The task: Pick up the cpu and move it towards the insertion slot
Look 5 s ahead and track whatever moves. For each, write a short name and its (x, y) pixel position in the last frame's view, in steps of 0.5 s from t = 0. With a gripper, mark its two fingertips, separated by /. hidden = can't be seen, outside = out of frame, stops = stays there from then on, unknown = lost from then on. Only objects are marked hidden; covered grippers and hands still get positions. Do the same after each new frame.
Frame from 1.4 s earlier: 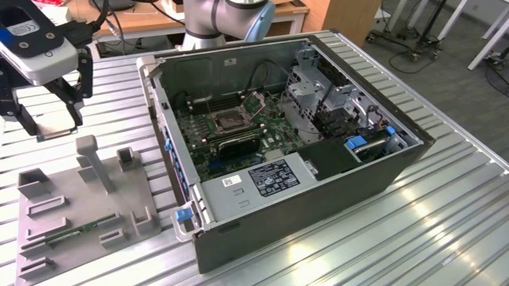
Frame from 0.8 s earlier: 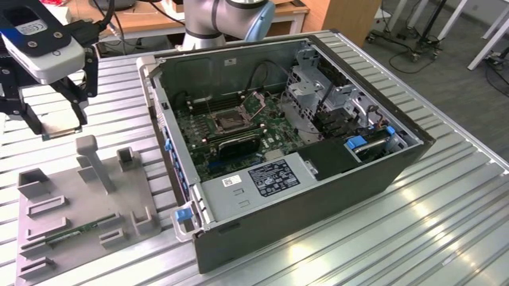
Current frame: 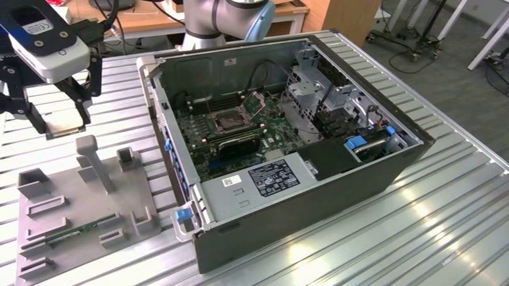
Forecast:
square silver CPU chip: (64, 123) (66, 123) (68, 122) (70, 122) (72, 122) (77, 120) (85, 118) (94, 116) (103, 114) (111, 113) (119, 111)
gripper: (136, 164)/(105, 173) (137, 163)/(106, 172) (139, 163)/(108, 172) (139, 163)/(108, 172) (141, 162)/(110, 171) (146, 161)/(116, 170) (153, 159)/(123, 168) (160, 157)/(131, 165) (167, 155)/(138, 163) (174, 153)/(145, 161) (180, 151)/(152, 159)

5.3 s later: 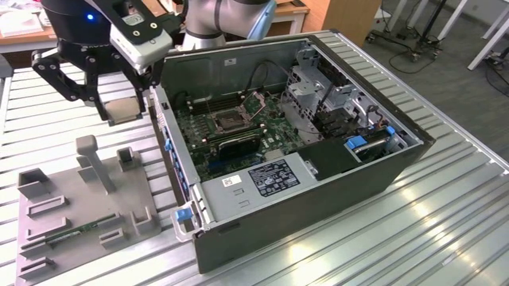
square silver CPU chip: (123, 110) (128, 109) (133, 108) (138, 107) (142, 106) (146, 106) (150, 105) (154, 104) (158, 103) (162, 102) (167, 101)
gripper: (183, 151)/(155, 159) (187, 150)/(159, 158) (191, 148)/(164, 156) (194, 148)/(168, 155) (198, 147)/(171, 154) (201, 146)/(175, 153) (205, 145)/(179, 152) (208, 144)/(183, 151) (212, 143)/(187, 150) (216, 142)/(190, 149) (219, 141)/(194, 148)

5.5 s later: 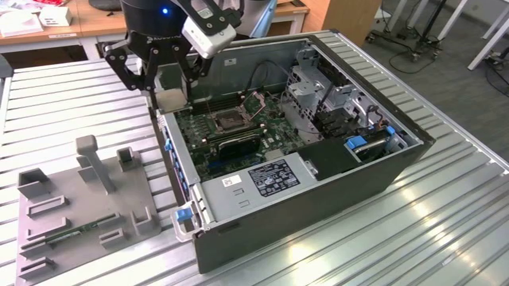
square silver CPU chip: (170, 100) (174, 100) (177, 99) (181, 98) (184, 97) (187, 97) (191, 96) (193, 96) stops
gripper: (222, 140)/(197, 147) (225, 139)/(200, 146) (227, 139)/(203, 146) (230, 138)/(206, 145) (233, 137)/(209, 144) (235, 136)/(212, 143) (238, 136)/(214, 142) (240, 135)/(217, 142) stops

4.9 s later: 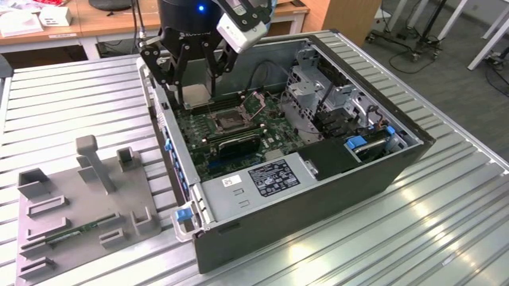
square silver CPU chip: (196, 95) (198, 95) (201, 94) (204, 94) (205, 94) (206, 94) (207, 93) (211, 93) (216, 92) (221, 91) (225, 90)
gripper: (242, 134)/(219, 141) (244, 134)/(221, 141) (247, 133)/(224, 140) (249, 133)/(226, 139) (250, 132)/(227, 139) (250, 132)/(227, 139) (251, 132)/(228, 139) (254, 131)/(232, 138) (258, 130)/(236, 137) (262, 129)/(240, 136) (267, 128)/(245, 135)

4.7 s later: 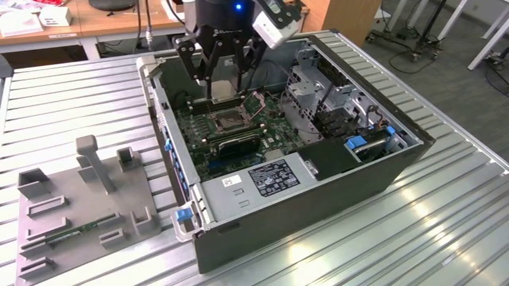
square silver CPU chip: (223, 91) (226, 90) (230, 90) (233, 89) (235, 89) (235, 89) (237, 89) (241, 88) (244, 88) stops
gripper: (264, 129)/(242, 135) (268, 128)/(247, 134) (272, 127)/(251, 133) (274, 126)/(253, 133) (274, 126)/(253, 132) (274, 126)/(253, 132) (276, 126)/(255, 132) (280, 125)/(259, 131) (283, 125)/(262, 131) stops

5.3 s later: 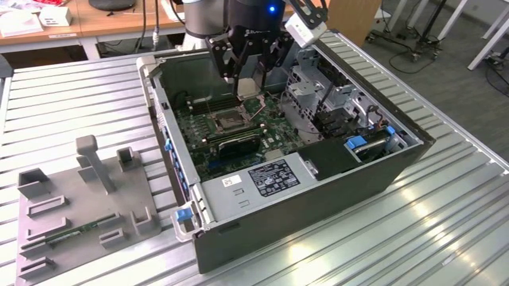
square silver CPU chip: (247, 88) (247, 88) (246, 88) (244, 87) (242, 86) (242, 85) (241, 85) (241, 85) (241, 85) (239, 84) (237, 82)
gripper: (284, 125)/(264, 131) (284, 125)/(264, 131) (283, 124)/(263, 130) (281, 123)/(262, 129) (280, 122)/(260, 127) (278, 121)/(259, 126) (278, 121)/(258, 126) (278, 121)/(258, 126) (278, 121)/(258, 127) (276, 120)/(257, 125) (273, 117)/(254, 123)

